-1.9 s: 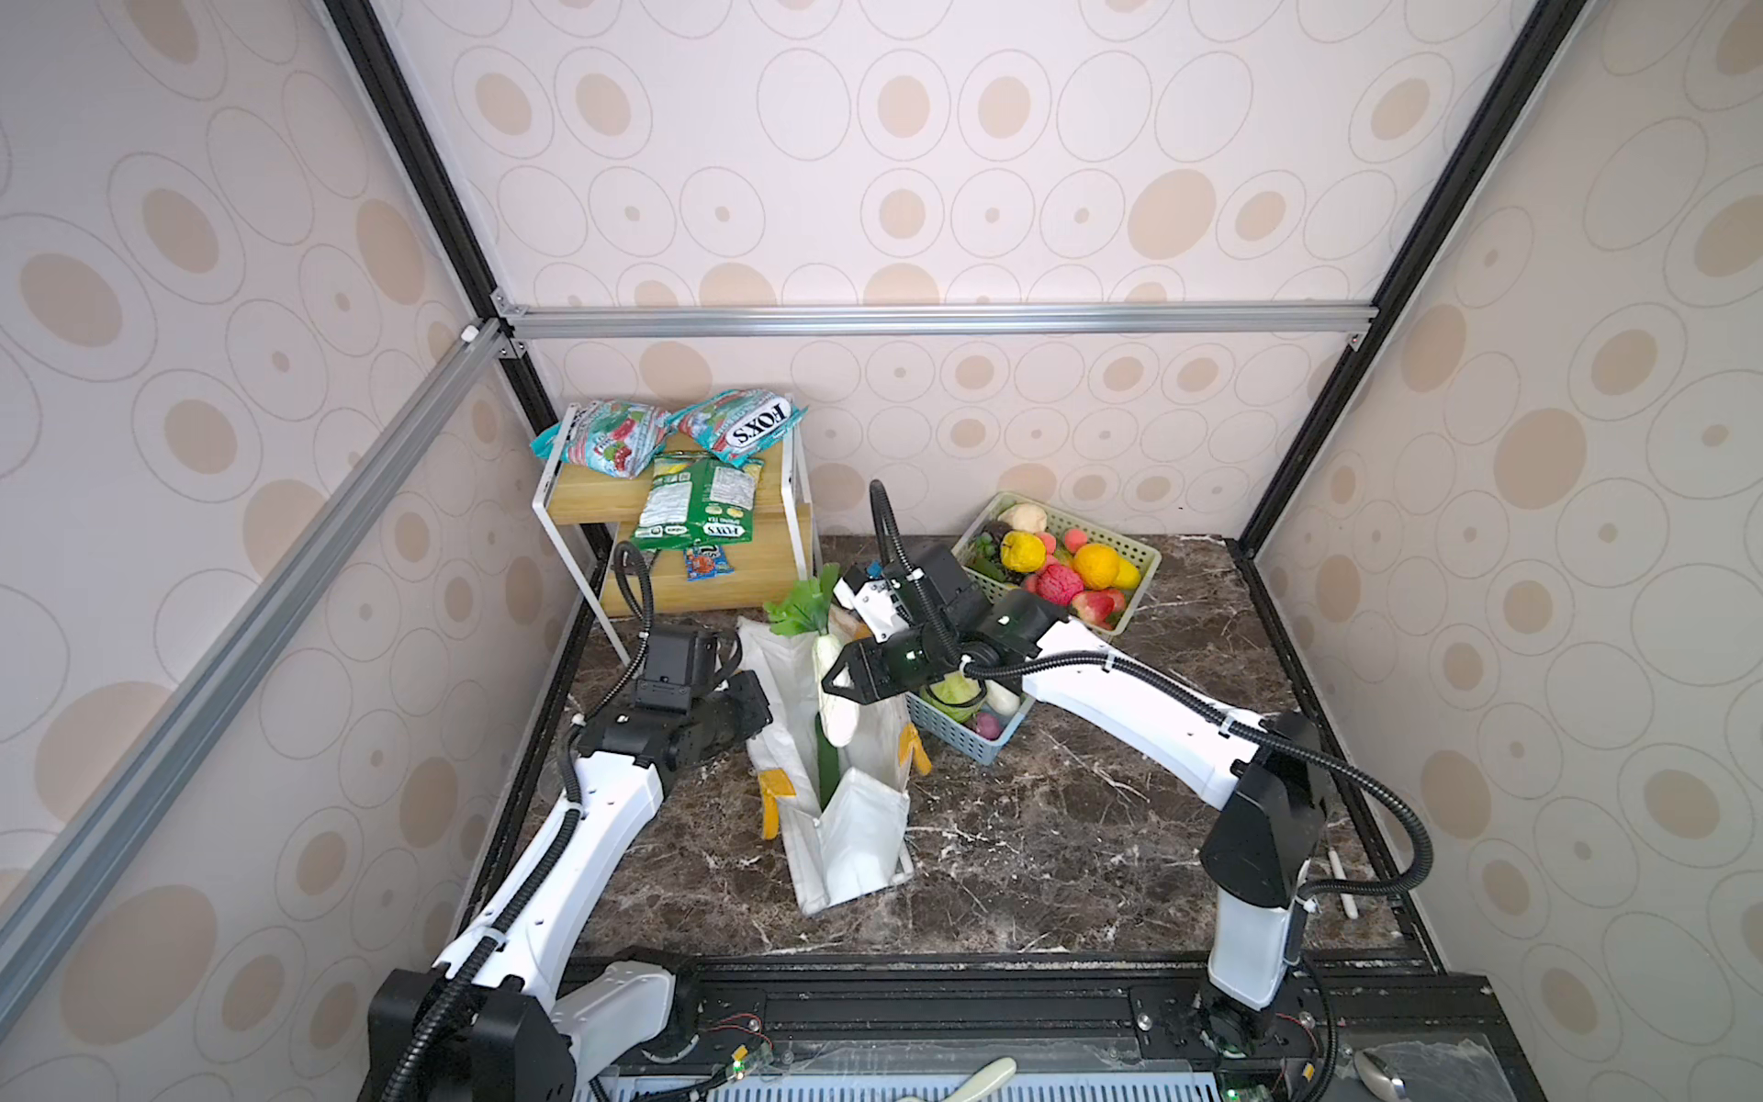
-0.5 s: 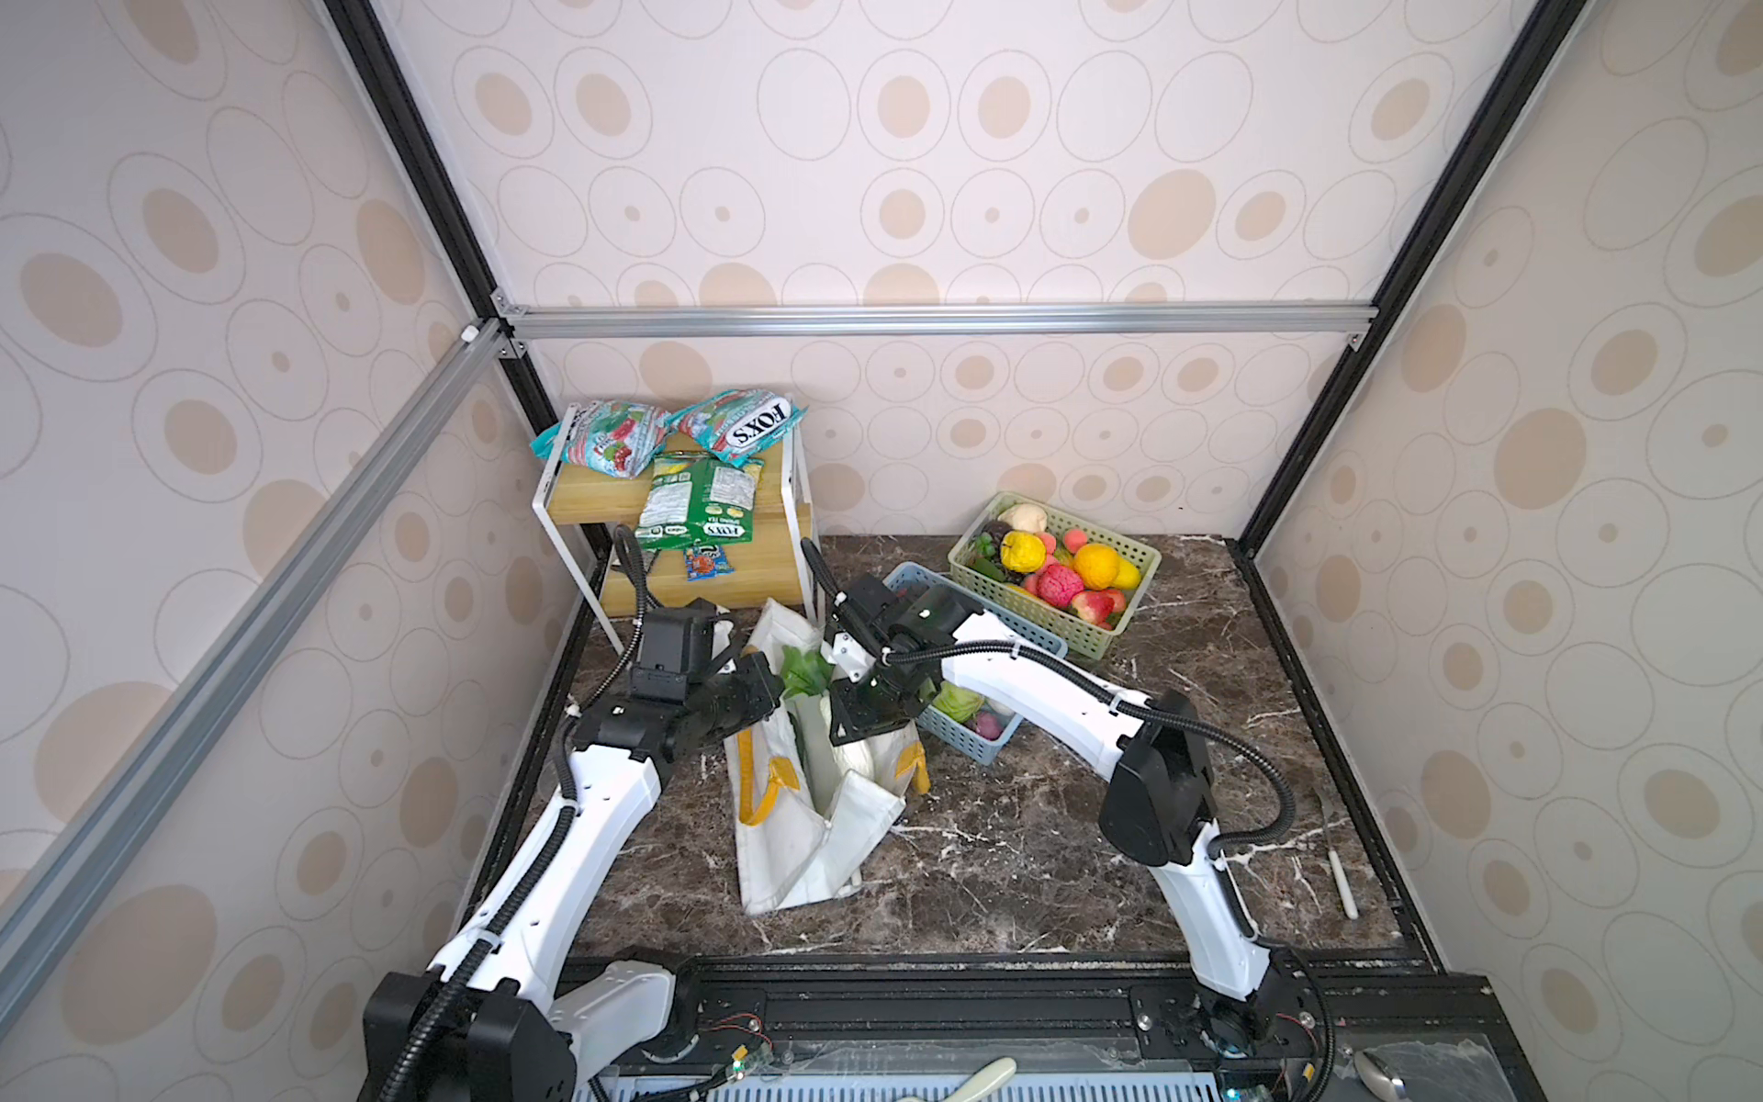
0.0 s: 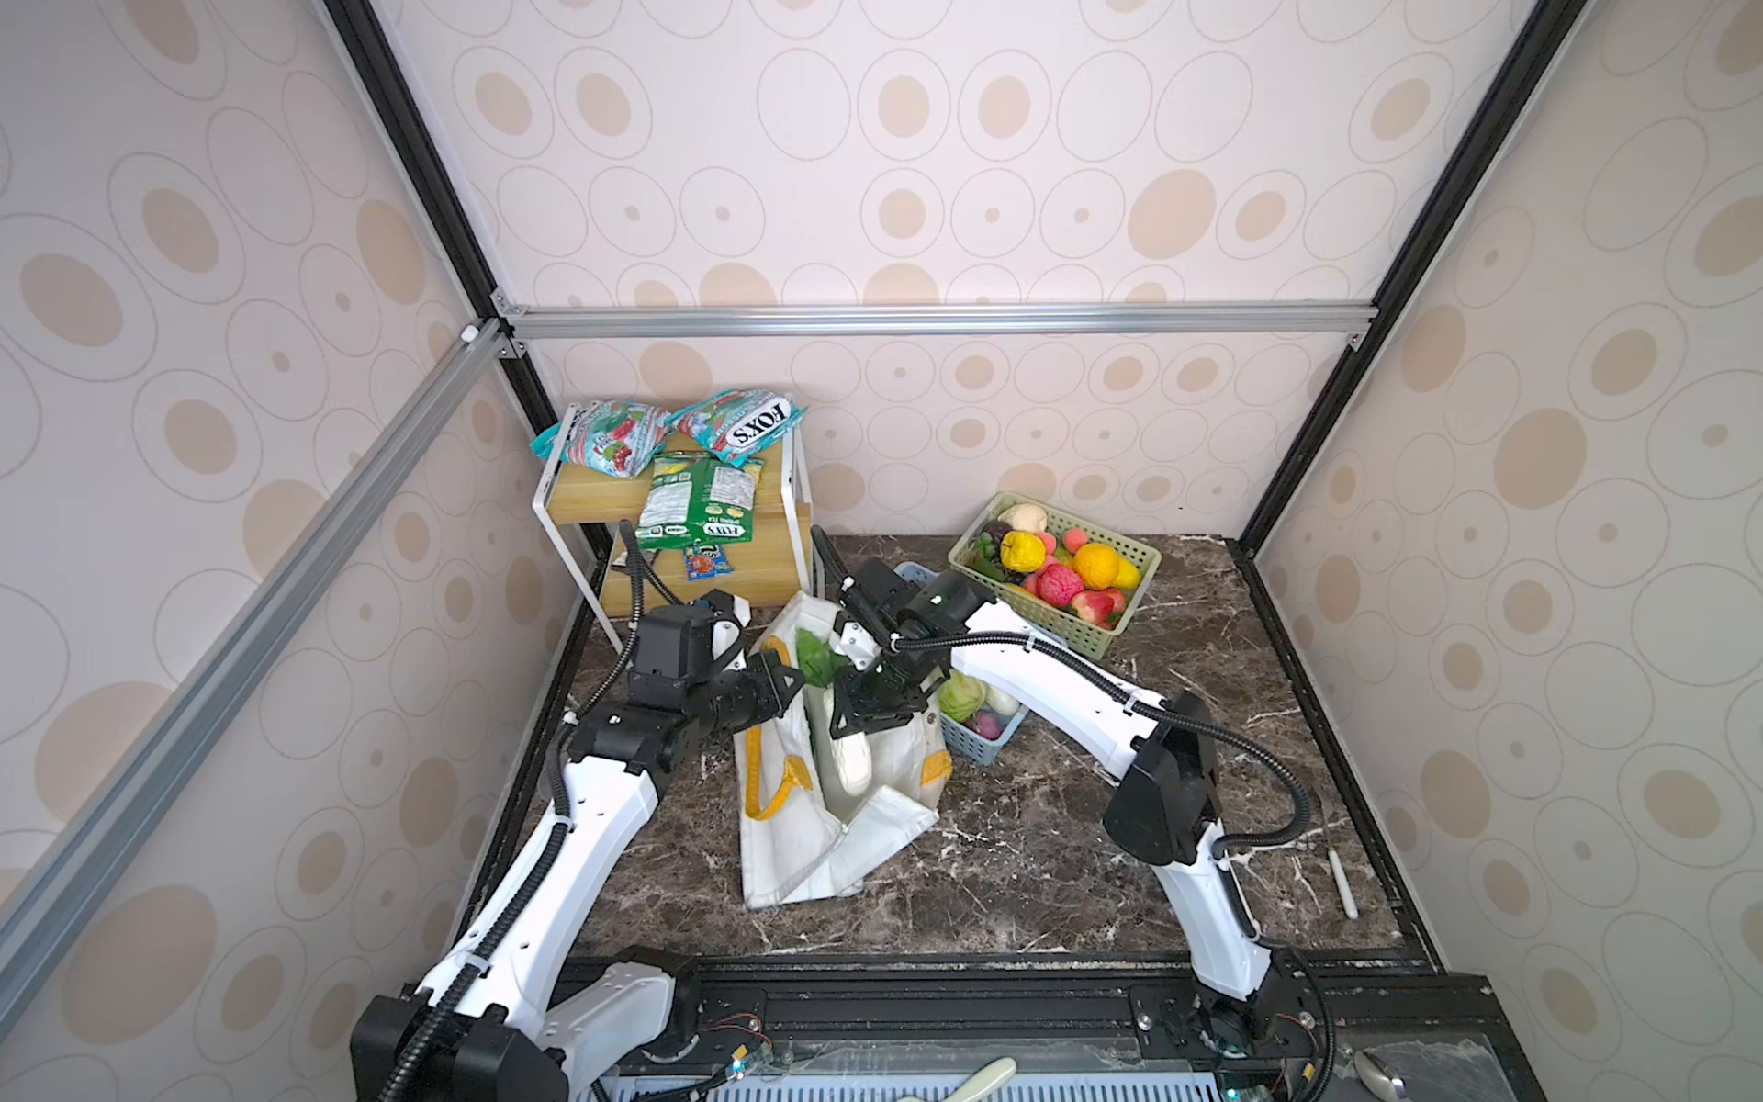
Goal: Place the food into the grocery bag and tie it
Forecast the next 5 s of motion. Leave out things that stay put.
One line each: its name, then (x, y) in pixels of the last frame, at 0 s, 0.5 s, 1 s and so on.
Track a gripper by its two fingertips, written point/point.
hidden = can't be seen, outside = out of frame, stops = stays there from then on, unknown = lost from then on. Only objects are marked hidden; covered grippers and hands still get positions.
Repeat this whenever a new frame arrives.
robot's left gripper: (805, 677)/(805, 677) (813, 673)/(813, 672) (811, 672)/(811, 672) (801, 682)/(801, 682) (794, 692)/(794, 692) (777, 697)/(777, 697) stops
robot's right gripper: (835, 734)/(859, 732) (825, 748)/(848, 747) (836, 761)/(864, 759) (832, 756)/(875, 749) (841, 700)/(884, 691) (921, 636)/(964, 635) (928, 633)/(971, 629) (904, 620)/(940, 628) (891, 624)/(923, 637) (886, 609)/(912, 621) (890, 619)/(908, 628)

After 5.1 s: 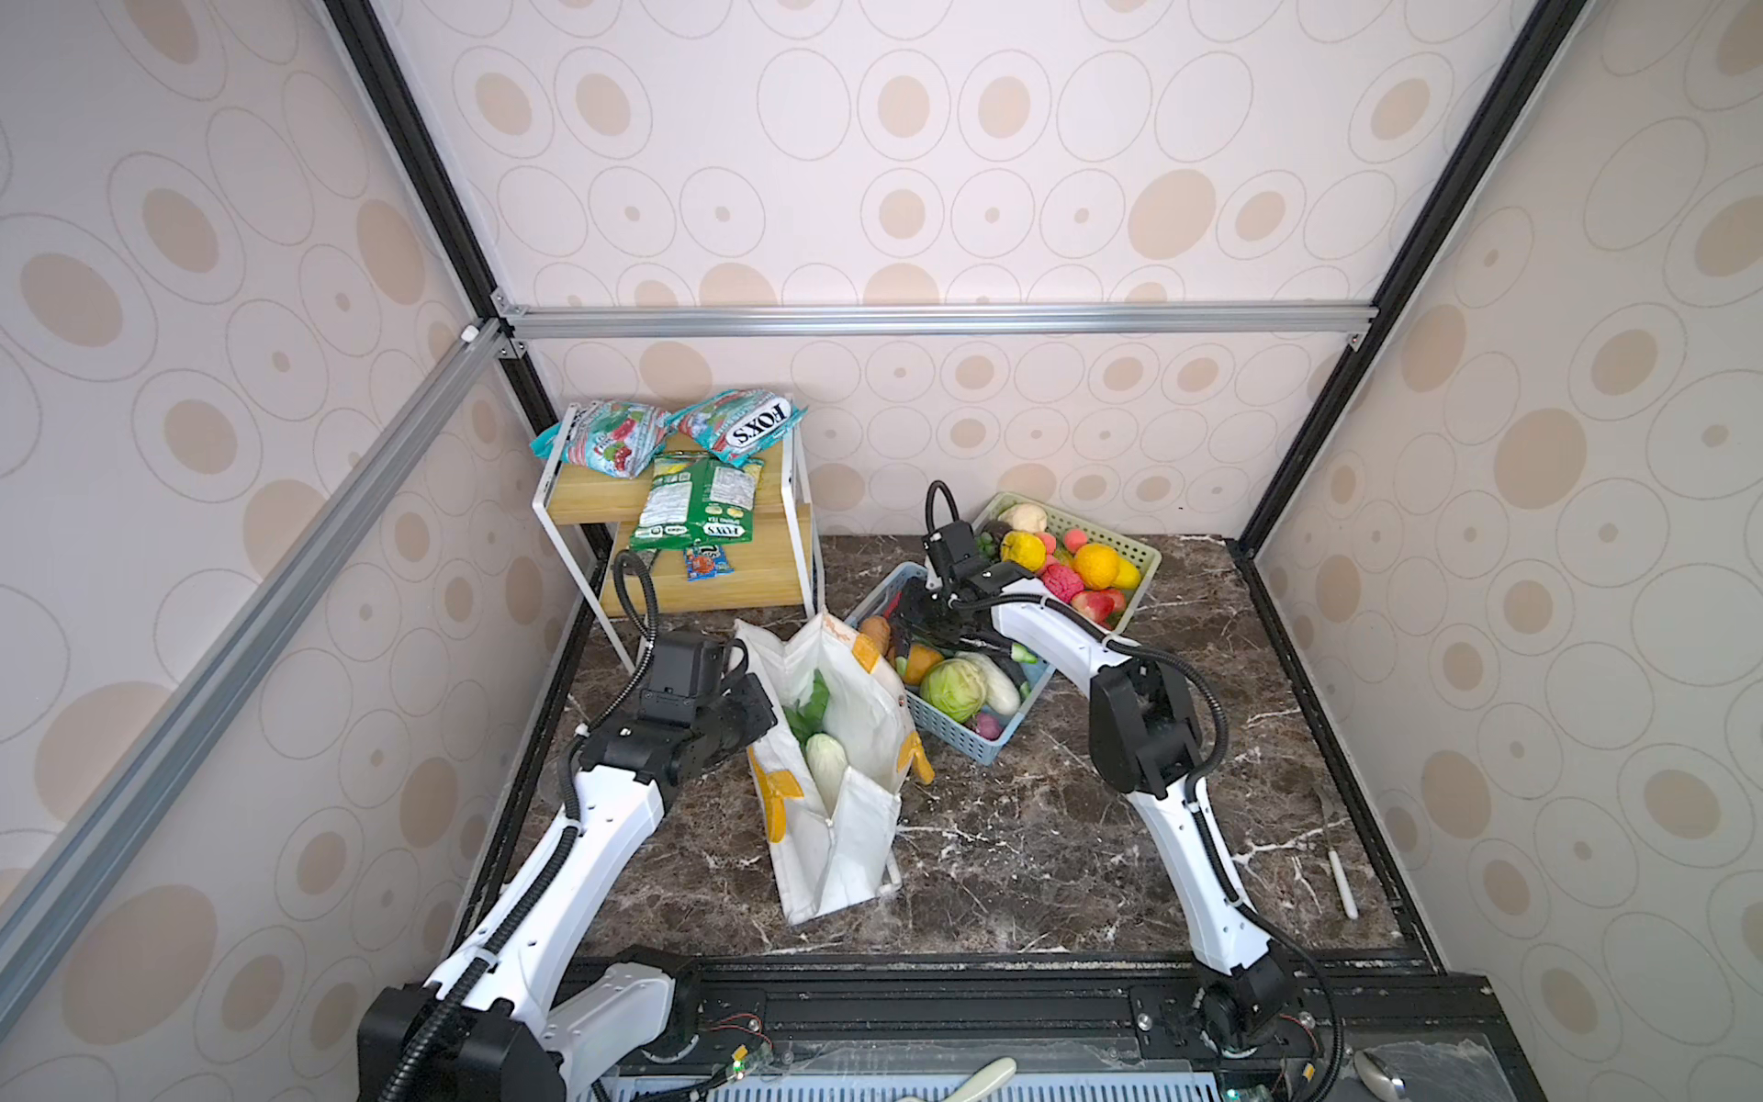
white grocery bag with yellow handles: (835, 760) (835, 760) (835, 760) (835, 760) (835, 760) (835, 761) (835, 763) (838, 760) (848, 751) (858, 743) (862, 737)
dark purple eggplant: (909, 617) (917, 614) (923, 592) (897, 613) (860, 651) (835, 690) (832, 725) (835, 744) (842, 759) (850, 774) (853, 770)
robot's right gripper: (890, 619)/(907, 628) (899, 613)/(916, 620) (903, 588)/(919, 594) (875, 608)/(892, 609) (838, 649)/(854, 647) (809, 696)/(823, 691) (813, 741)/(828, 734) (818, 774)/(833, 764) (816, 789)/(830, 779) (819, 803)/(835, 794) (818, 807)/(839, 797)

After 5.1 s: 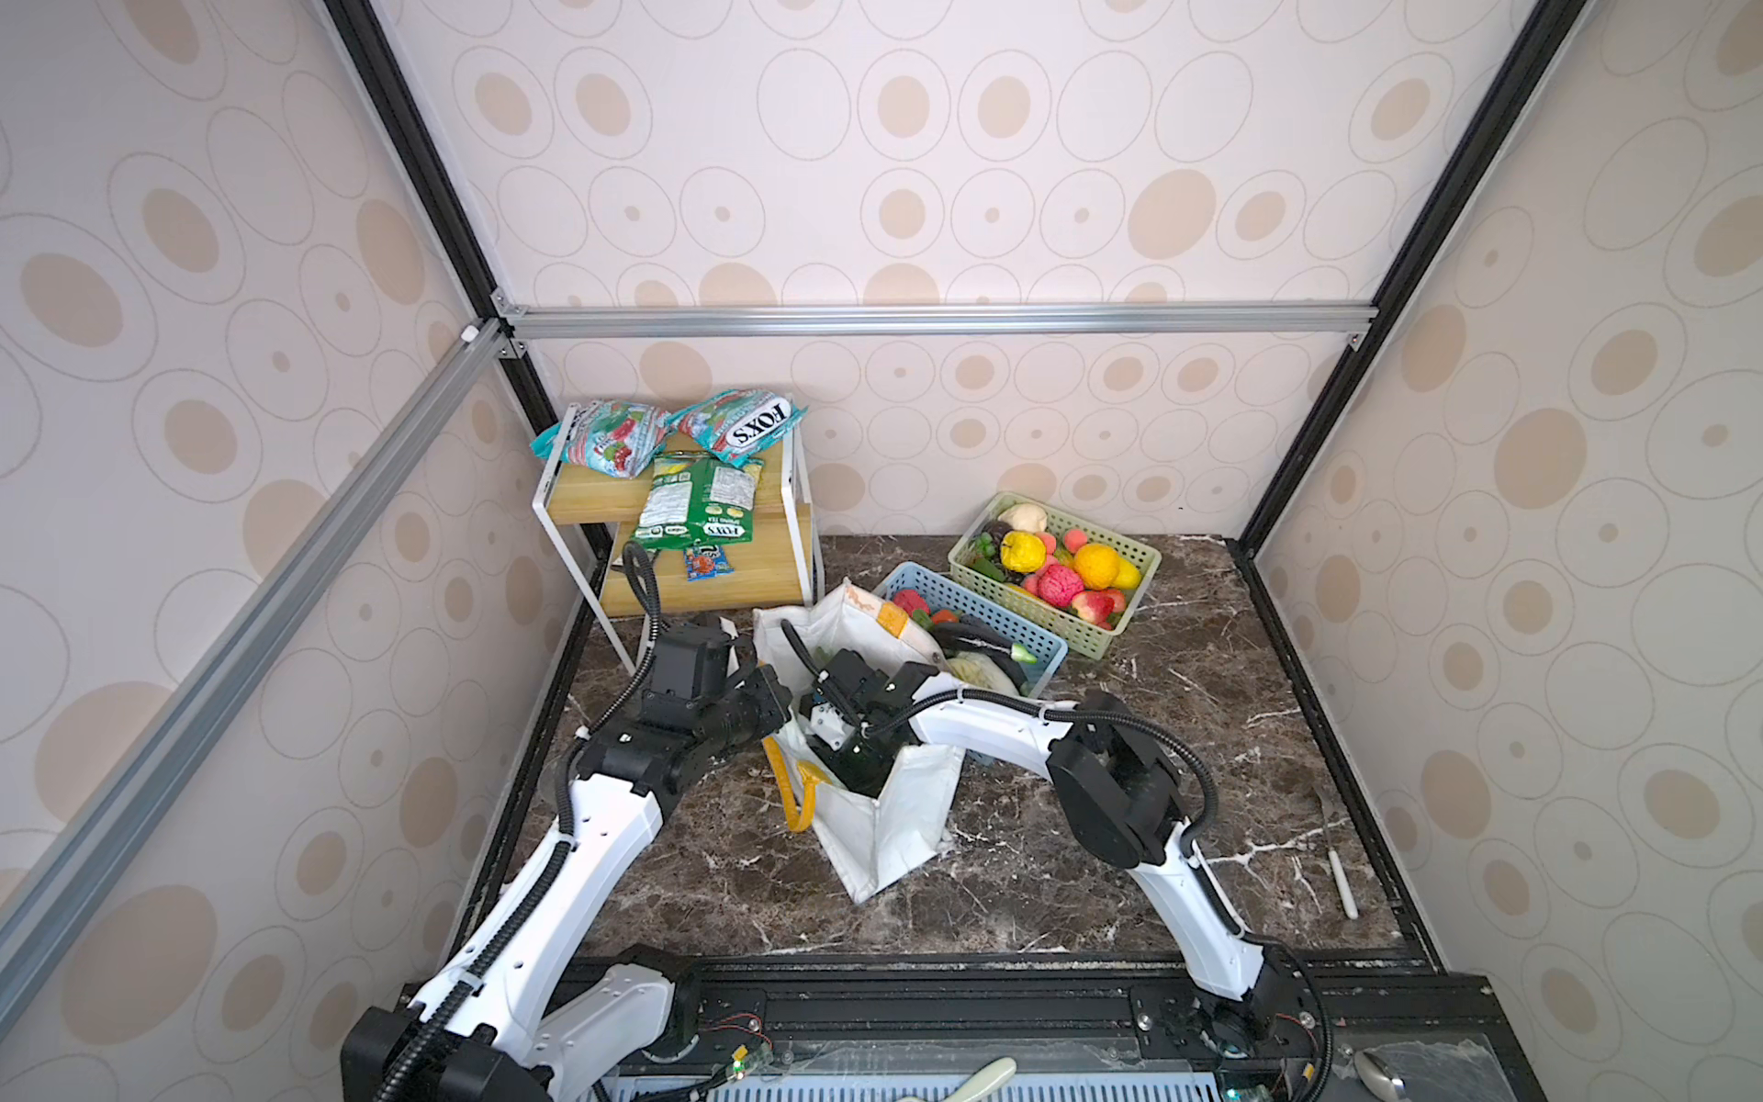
robot's right gripper: (816, 807)/(841, 796) (819, 799)/(854, 784) (827, 758)/(865, 742) (851, 681)/(888, 669) (908, 629)/(947, 628) (956, 636)/(999, 639) (972, 656)/(1016, 657) (960, 671)/(1013, 675) (949, 668)/(1002, 677) (936, 670)/(990, 680) (931, 679)/(984, 689)

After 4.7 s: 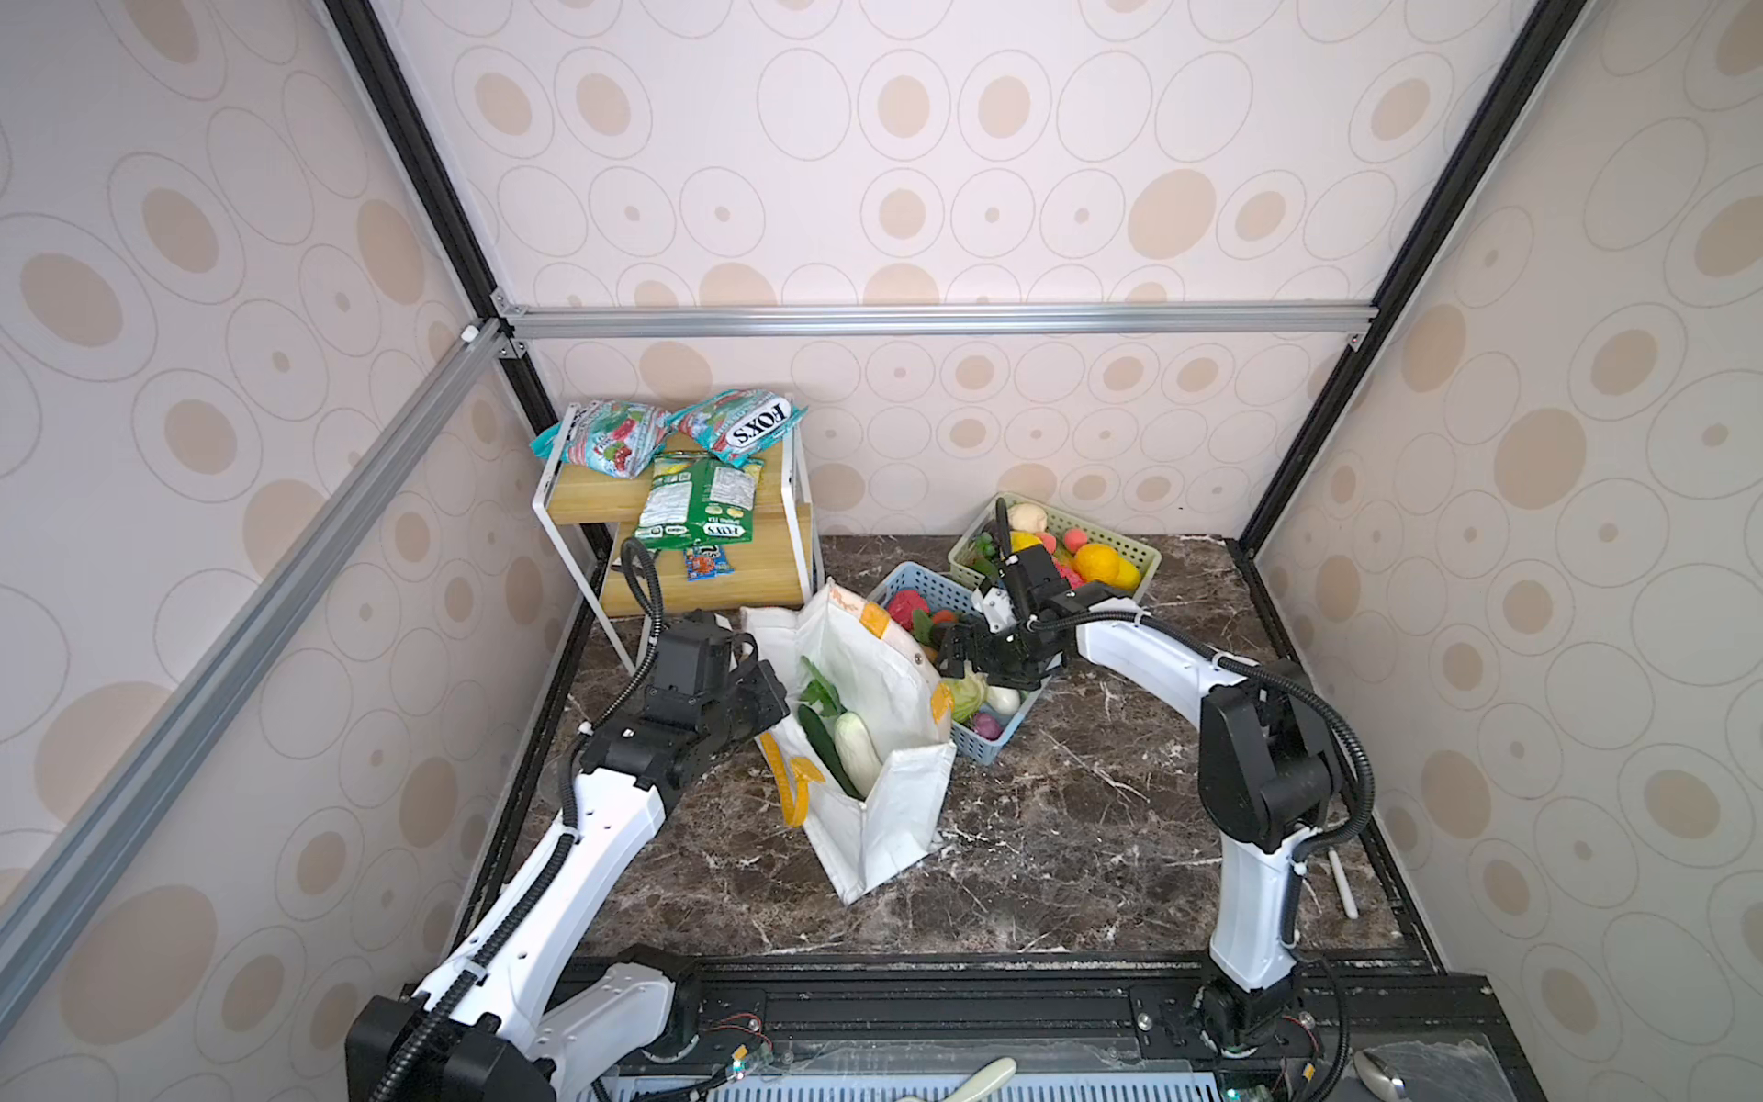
round green cabbage: (956, 689) (956, 689) (956, 689) (956, 689) (963, 672) (964, 645) (949, 613) (914, 604) (879, 629) (865, 687) (857, 733)
robot's right gripper: (934, 672)/(987, 682) (934, 680)/(982, 689) (938, 681)/(977, 689) (941, 682)/(975, 688) (949, 669)/(982, 675) (958, 630)/(991, 636) (950, 599)/(981, 606) (910, 595)/(937, 599) (868, 620)/(893, 613) (846, 700)/(869, 681) (853, 732)/(876, 710)

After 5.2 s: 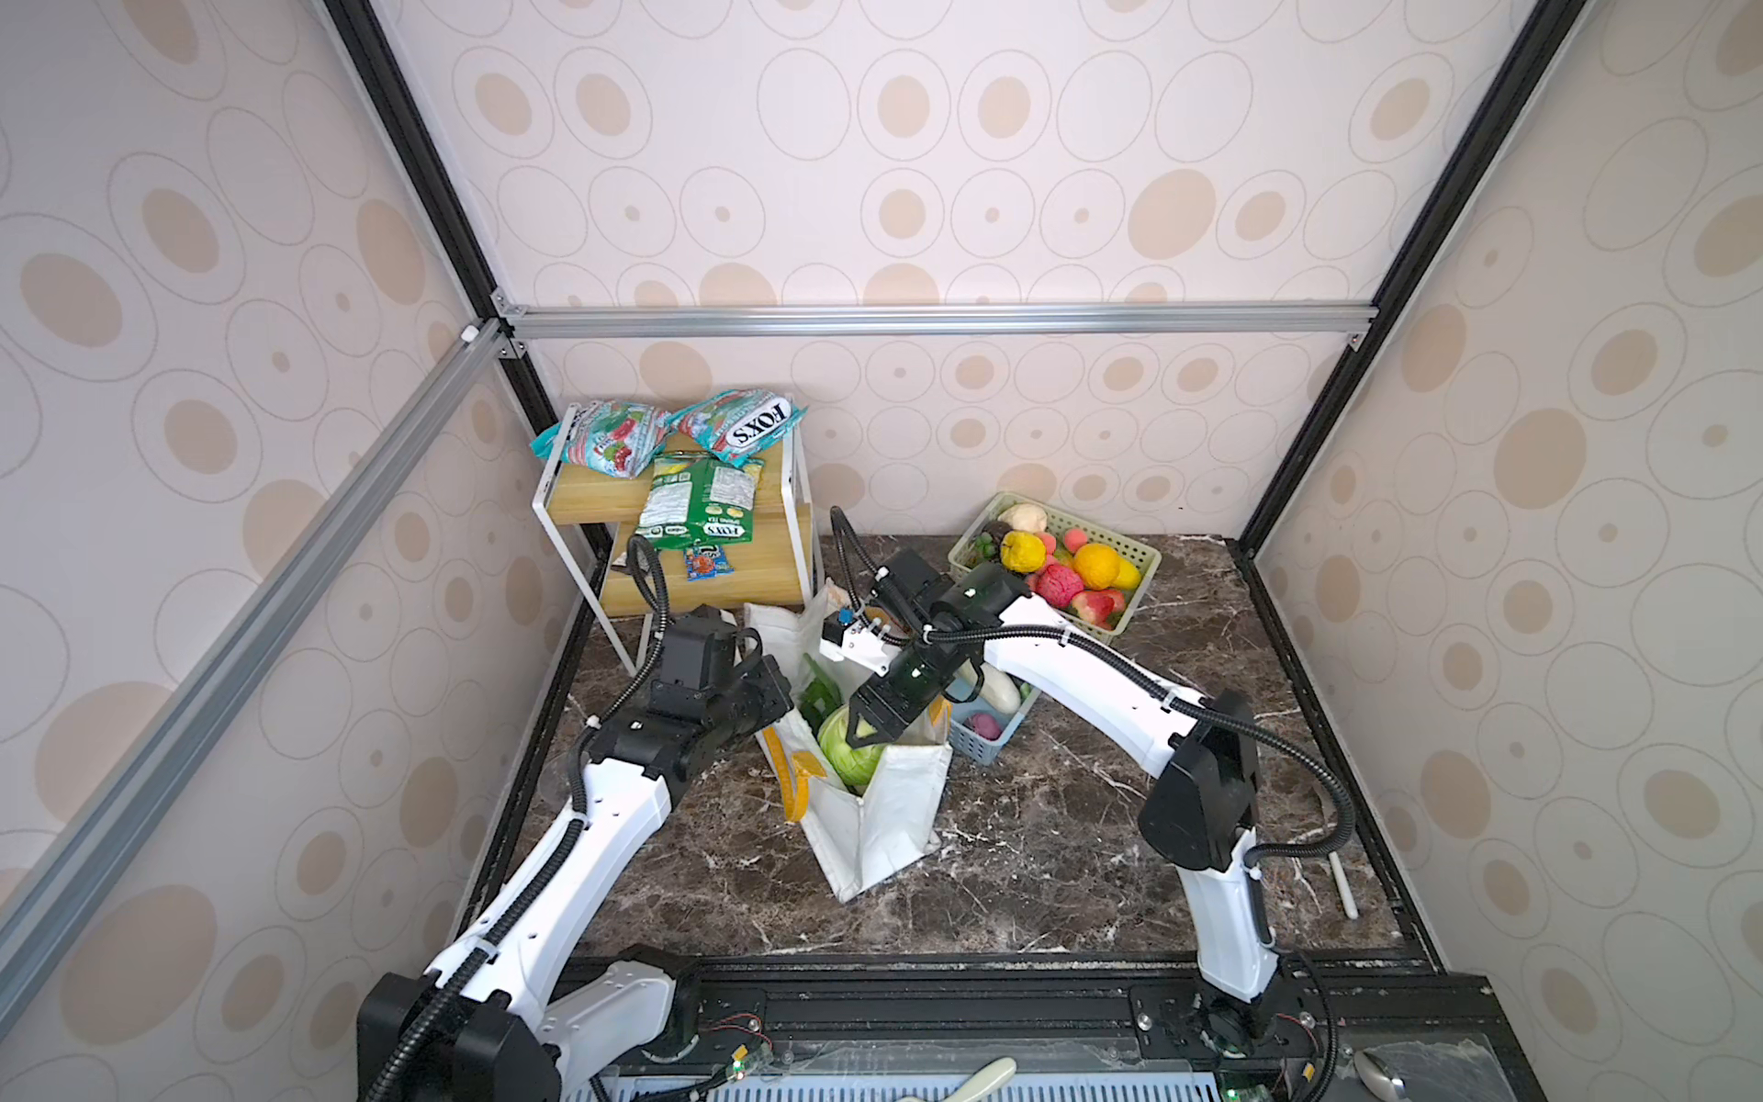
round green cabbage: (857, 744) (857, 758) (857, 760) (857, 762) (857, 763) (855, 775) stops
robot's left gripper: (791, 684)/(791, 684) (792, 683)/(793, 682) (793, 682)/(793, 682) (793, 682)/(793, 682) (789, 682)/(789, 682) (777, 686)/(777, 686) (768, 690)/(768, 690) stops
robot's right gripper: (851, 742)/(875, 720) (848, 760)/(872, 739) (843, 776)/(867, 754) (839, 786)/(867, 762) (832, 778)/(870, 745) (832, 712)/(873, 680) (884, 635)/(932, 623) (920, 652)/(974, 650) (908, 655)/(961, 670) (902, 656)/(952, 682) (893, 645)/(940, 676)

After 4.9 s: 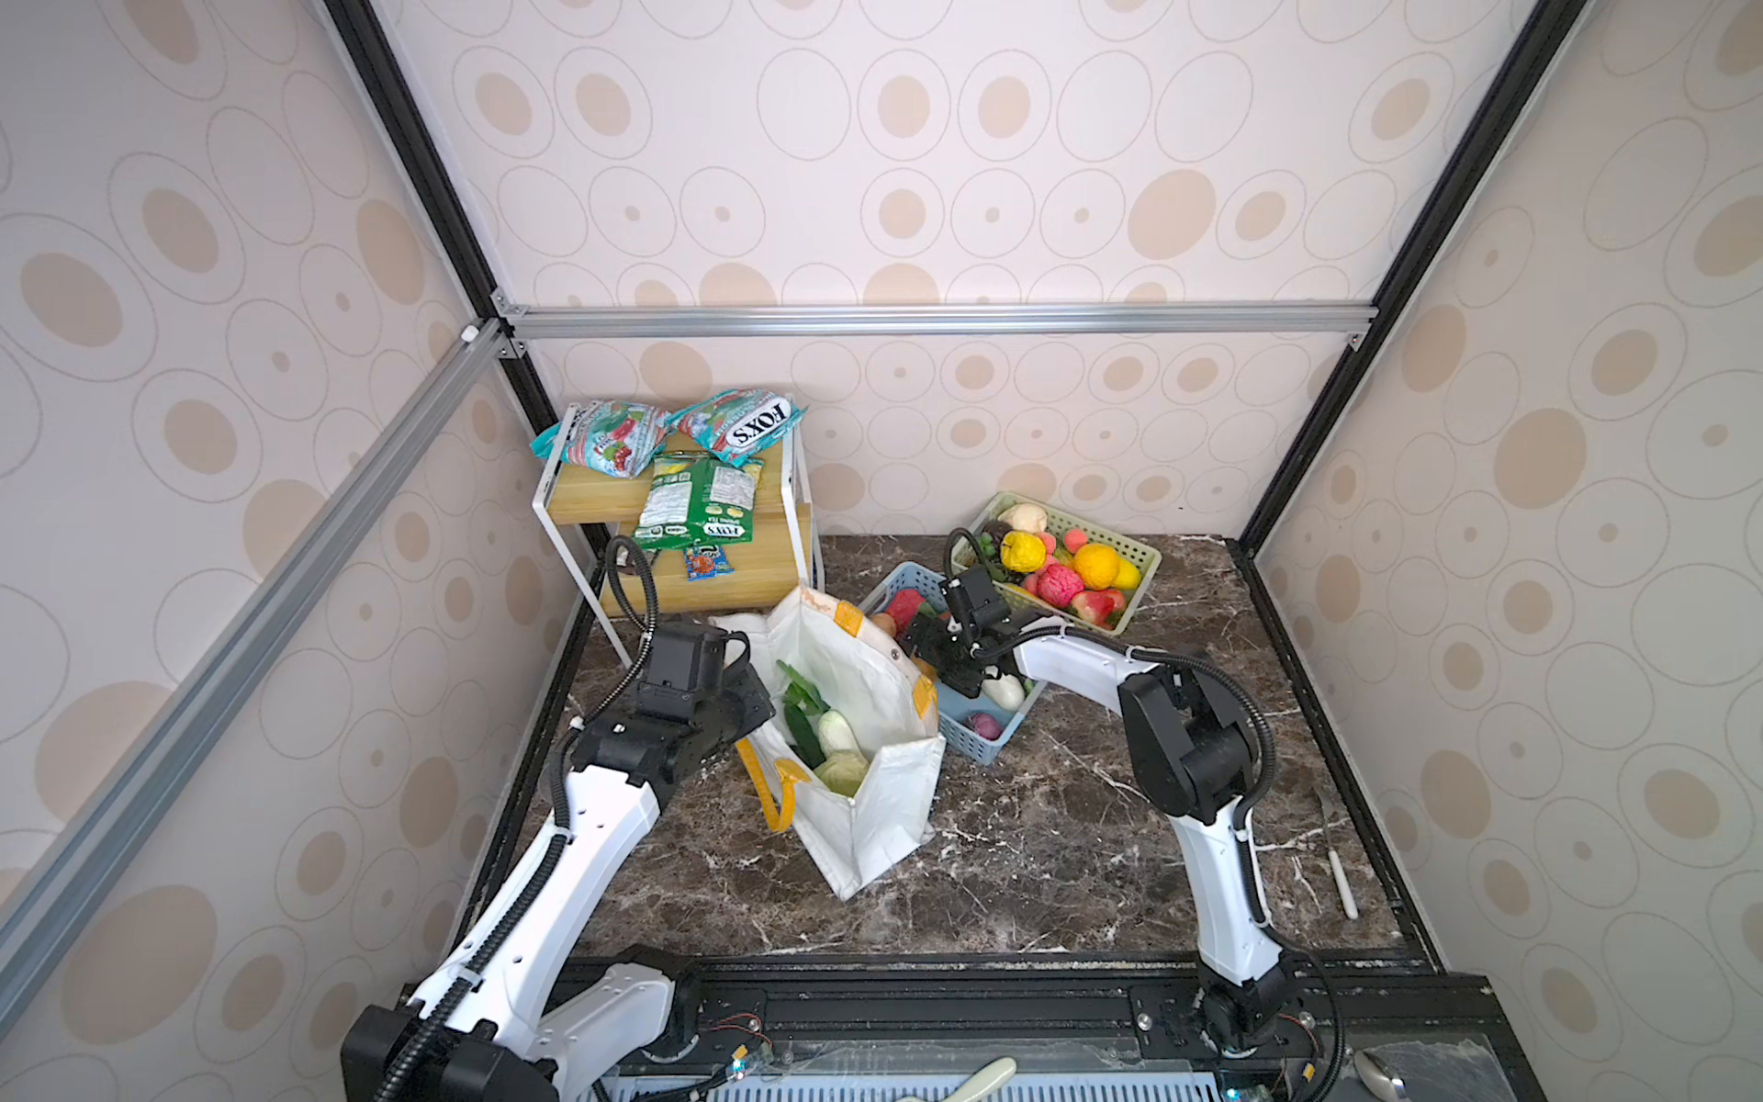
small orange pumpkin: (920, 661) (920, 661) (923, 661) (928, 658) (929, 645) (930, 624) (926, 599) (908, 591) (880, 618) (859, 665) (849, 706)
robot's right gripper: (895, 648)/(942, 679) (890, 641)/(933, 670) (897, 646)/(929, 667) (908, 651)/(938, 666) (920, 632)/(952, 645) (929, 617)/(962, 629) (920, 575)/(952, 587) (905, 568)/(934, 579) (870, 604)/(900, 608) (841, 655)/(872, 652) (836, 694)/(868, 686)

